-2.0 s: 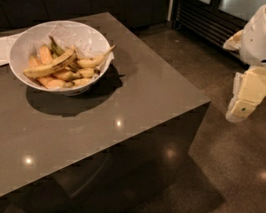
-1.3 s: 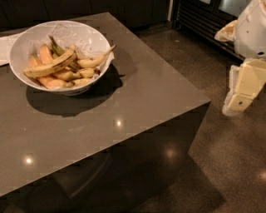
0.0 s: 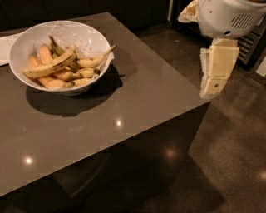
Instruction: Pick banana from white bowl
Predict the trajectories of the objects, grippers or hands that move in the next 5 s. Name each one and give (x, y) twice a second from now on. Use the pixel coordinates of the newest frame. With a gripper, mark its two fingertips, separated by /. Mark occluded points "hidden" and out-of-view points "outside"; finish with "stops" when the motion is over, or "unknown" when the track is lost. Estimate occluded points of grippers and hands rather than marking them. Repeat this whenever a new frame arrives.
robot gripper: (205, 97)/(180, 20) (188, 79)/(163, 6) (172, 65)/(145, 0) (158, 57)/(130, 0) (144, 51)/(114, 0) (129, 45)/(99, 0) (121, 42)/(89, 0) (105, 41)/(72, 0) (95, 42)/(62, 3) (87, 43)/(55, 7) (82, 48)/(54, 16)

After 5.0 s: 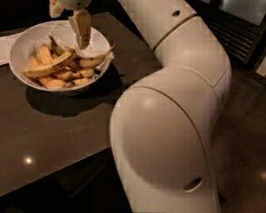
robot gripper: (82, 48)/(54, 16) (82, 53)/(57, 25) (80, 58)/(57, 31) (77, 60)/(56, 37) (77, 64)/(56, 42) (77, 68)/(57, 48) (76, 70)/(57, 50) (76, 69)/(55, 49) (76, 69)/(56, 50) (78, 69)/(57, 51) (78, 71)/(58, 52)

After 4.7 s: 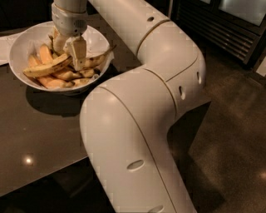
spotted yellow banana: (52, 65) (52, 65) (52, 65) (52, 65) (53, 65) (53, 65) (52, 61) (51, 57) (51, 55) (54, 52) (57, 47)
robot gripper: (78, 69)/(58, 51) (78, 71)/(58, 53) (78, 73)/(58, 54) (76, 72)/(59, 57) (72, 67)/(63, 59) (72, 68)/(63, 59) (70, 64)/(62, 55) (67, 60)/(59, 51) (66, 58)/(59, 49) (68, 56)/(61, 46) (71, 53)/(64, 42)

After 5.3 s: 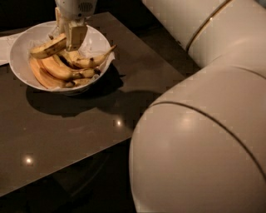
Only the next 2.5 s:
spotted yellow banana: (59, 43) (72, 35) (87, 28) (91, 25) (104, 21) (137, 14)
robot gripper: (72, 50)/(65, 39) (83, 45)/(76, 33) (96, 40)/(91, 27) (100, 38)/(94, 24) (112, 35)/(106, 20) (140, 32)/(136, 15)

